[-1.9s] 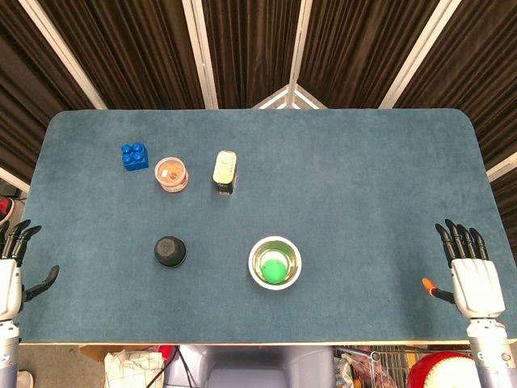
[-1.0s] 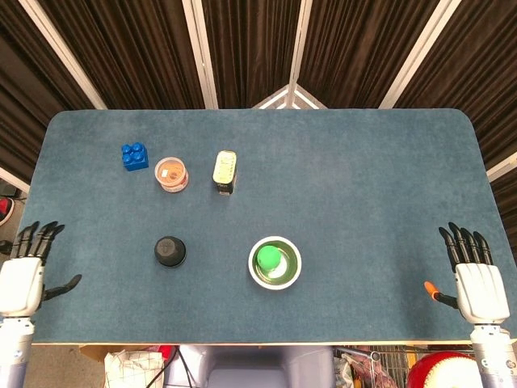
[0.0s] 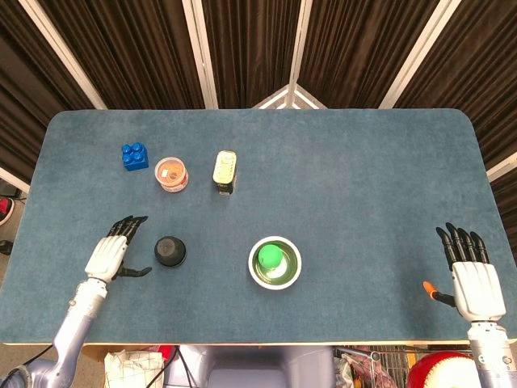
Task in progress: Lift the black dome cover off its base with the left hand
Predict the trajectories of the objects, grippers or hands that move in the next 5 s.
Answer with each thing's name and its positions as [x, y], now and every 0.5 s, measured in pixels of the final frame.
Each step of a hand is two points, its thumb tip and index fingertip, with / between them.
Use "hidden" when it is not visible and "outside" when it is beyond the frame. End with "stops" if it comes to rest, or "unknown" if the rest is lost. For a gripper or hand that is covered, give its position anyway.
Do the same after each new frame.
black dome cover: [170, 251] [170, 251] [170, 251] [170, 251] [170, 251] [169, 251] [170, 249] [164, 242] [169, 246] [180, 257] [172, 246]
black round base: [171, 253] [171, 253] [171, 253] [171, 253] [171, 253] [170, 253] [172, 251] [165, 242] [170, 245] [187, 259] [179, 248]
left hand: [150, 268]/[147, 217] [164, 272]/[162, 222] [170, 271]/[169, 222] [172, 270]/[172, 222] [174, 271]/[176, 226] [174, 270]/[176, 233] [175, 268]/[179, 235] [162, 262]/[169, 229] [168, 266]/[174, 230] [185, 282]/[199, 245] [179, 269]/[188, 230]
right hand: [425, 282]/[437, 228] [425, 282]/[438, 227] [423, 281]/[436, 226] [422, 282]/[434, 228] [422, 283]/[434, 229] [422, 284]/[433, 230] [420, 283]/[431, 228] [417, 285]/[427, 230] stops

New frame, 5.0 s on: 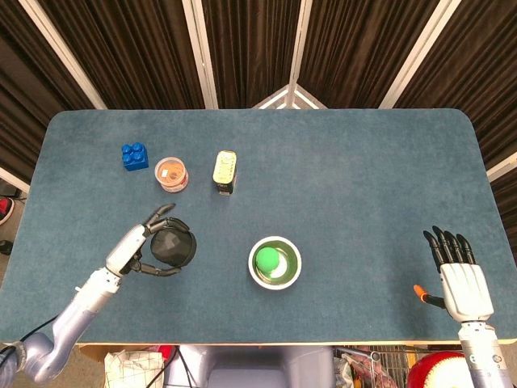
black dome cover: [172, 246] [160, 232] [167, 243] [170, 246] [162, 239] [155, 235] [163, 238] [180, 242] [186, 246] [187, 250] [187, 250]
black round base: [179, 248] [161, 231] [173, 244] [177, 248] [165, 240] [156, 235] [165, 239] [181, 243] [187, 247] stops
left hand: [179, 269]/[188, 230] [156, 252]/[169, 222] [168, 266]/[184, 231] [174, 271]/[190, 233] [161, 261]/[176, 227] [149, 255]/[167, 222] [166, 258]/[171, 224] [182, 260]/[188, 227] [187, 264]/[194, 231] [188, 268]/[196, 236] [186, 270]/[198, 233]

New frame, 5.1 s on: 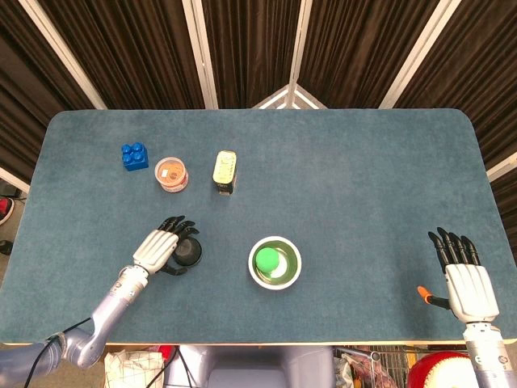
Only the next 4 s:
black dome cover: [187, 251] [187, 251] [187, 251] [187, 250] [193, 249] [211, 247] [231, 249] stops
left hand: [186, 270]/[199, 232] [185, 270]/[198, 230] [181, 268]/[195, 227] [187, 265]/[198, 235] [191, 264]/[203, 234] [206, 266]/[220, 230] [224, 271]/[240, 226] [201, 263]/[219, 216] [94, 266]/[82, 220]

